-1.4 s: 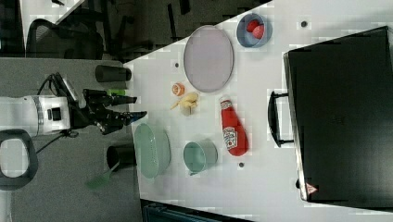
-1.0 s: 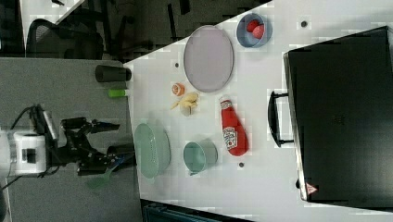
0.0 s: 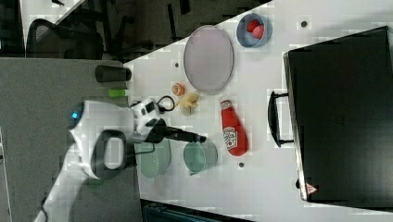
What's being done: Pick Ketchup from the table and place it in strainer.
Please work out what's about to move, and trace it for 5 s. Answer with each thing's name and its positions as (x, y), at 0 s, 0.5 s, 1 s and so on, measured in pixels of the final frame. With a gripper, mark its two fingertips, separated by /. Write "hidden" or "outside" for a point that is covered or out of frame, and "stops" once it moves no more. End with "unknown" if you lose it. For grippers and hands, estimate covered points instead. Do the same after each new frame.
red ketchup bottle: (233, 128) (233, 128) (233, 128) (228, 128) (198, 124) (168, 119) (151, 134) (136, 150) (132, 158) (140, 155) (148, 153)
black robot gripper: (201, 139)/(206, 139) (215, 129)/(219, 131) (227, 128)/(231, 130) (233, 129)/(238, 131) (201, 126)/(207, 127) (170, 123)/(176, 124) (154, 137)/(159, 138) (140, 154)/(145, 155) (129, 155)/(135, 159) (121, 137)/(132, 151) (114, 120)/(128, 142)

